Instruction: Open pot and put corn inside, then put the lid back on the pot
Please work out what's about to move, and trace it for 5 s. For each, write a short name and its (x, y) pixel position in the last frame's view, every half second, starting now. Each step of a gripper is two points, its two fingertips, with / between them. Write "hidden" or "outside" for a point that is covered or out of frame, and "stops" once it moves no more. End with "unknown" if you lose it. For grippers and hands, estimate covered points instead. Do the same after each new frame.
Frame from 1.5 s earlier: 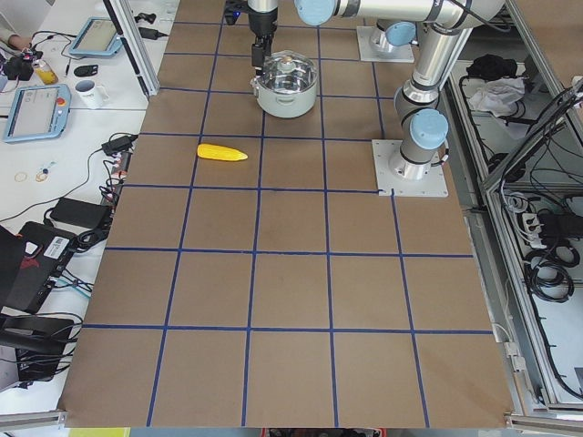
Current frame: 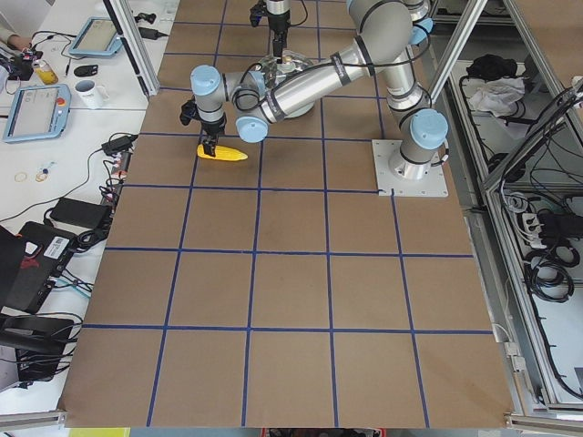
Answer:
yellow corn cob: (221, 153) (221, 153) (221, 154) (221, 152) (230, 126) (239, 100) (250, 78) (265, 74) (281, 70) (288, 71) (286, 77)
robot's left gripper: (213, 155)/(222, 136) (216, 162)/(222, 142) (217, 167)/(222, 147) (219, 162)/(220, 153) (225, 150)/(226, 141) (232, 123)/(233, 116) (250, 81)/(250, 74) (279, 64)/(280, 58) (288, 71)/(289, 65) (286, 80)/(287, 74) (285, 82)/(286, 76)
robot's right gripper: (280, 62)/(284, 48) (284, 71)/(288, 56) (285, 72)/(289, 59) (286, 70)/(288, 62) (285, 65)/(287, 57) (283, 39)/(285, 32) outside outside stops

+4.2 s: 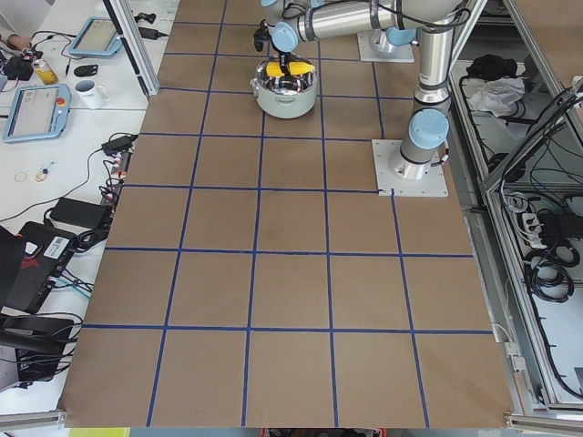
yellow corn cob: (289, 68) (287, 74) (285, 80) stops
glass pot lid: hidden hidden hidden hidden hidden hidden (288, 35) (284, 56) (282, 68) stops
robot's left gripper: (288, 76)/(288, 70) (286, 82)/(286, 76) (286, 82)/(286, 74) (288, 81)/(288, 65) (276, 80)/(276, 64) (257, 76)/(258, 59) (254, 71)/(255, 53) (258, 69)/(260, 52) (267, 73)/(268, 56) stops
robot's right gripper: outside outside outside outside outside outside (283, 35)/(285, 28) (279, 58)/(281, 50) (282, 64)/(284, 56) stops

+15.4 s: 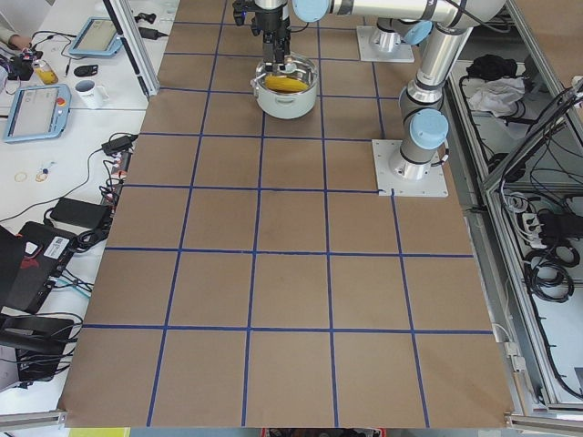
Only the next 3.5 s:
robot's right gripper: (284, 70)/(288, 56) (280, 52)/(285, 38) (284, 2)/outside outside outside outside stops

